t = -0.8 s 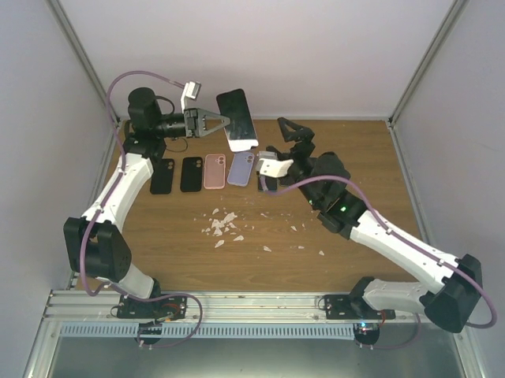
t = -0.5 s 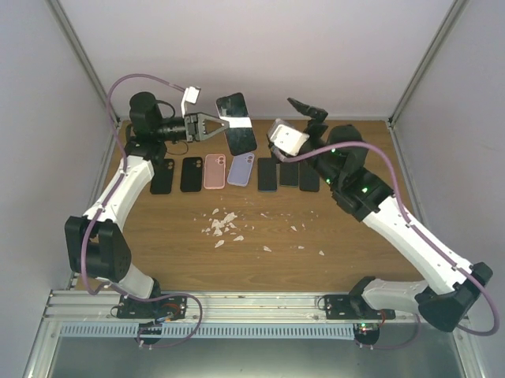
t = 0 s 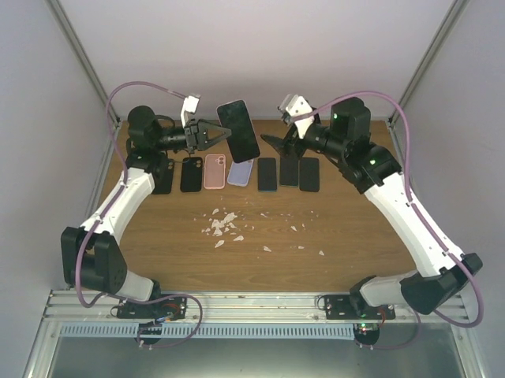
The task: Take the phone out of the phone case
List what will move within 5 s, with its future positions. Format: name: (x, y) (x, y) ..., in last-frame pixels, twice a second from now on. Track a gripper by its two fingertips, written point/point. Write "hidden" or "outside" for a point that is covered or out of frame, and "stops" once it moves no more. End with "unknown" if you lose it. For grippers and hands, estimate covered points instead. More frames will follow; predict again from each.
black phone with pink edge: (238, 132) (240, 136) (242, 139) (247, 141) (254, 141) (277, 139) (312, 148) (335, 164) (337, 171) stops
robot's left gripper: (231, 131)/(231, 131) (233, 136)/(232, 137) (235, 138)/(235, 139) (240, 141)/(240, 142) (243, 138)/(244, 145) (242, 132)/(245, 149) (240, 127)/(246, 144) (239, 126)/(246, 143) stops
robot's right gripper: (262, 136)/(279, 109) (264, 147)/(271, 133) (259, 144)/(263, 136) (258, 144)/(259, 141) (260, 146)/(261, 145) (282, 142)/(282, 141) (326, 146)/(327, 146) (342, 168)/(343, 168) (342, 173)/(343, 174) (340, 171)/(341, 172) (339, 169)/(344, 173)

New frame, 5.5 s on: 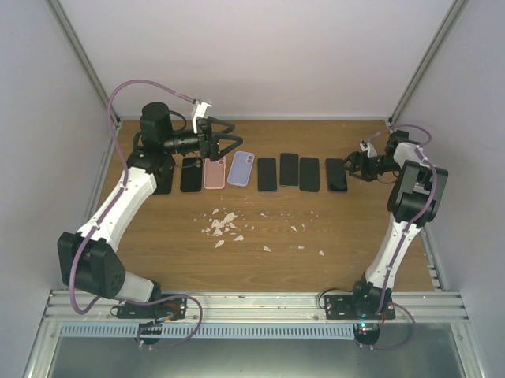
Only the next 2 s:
robot's left gripper: (233, 127)/(241, 140) (227, 127)/(237, 140) (176, 122)/(193, 127) (149, 144)/(173, 146) (150, 171)/(175, 173)
robot's right gripper: (339, 166)/(349, 174) (344, 148)/(359, 155) (350, 131)/(367, 131) (333, 155)/(352, 147) (327, 181)/(348, 171)

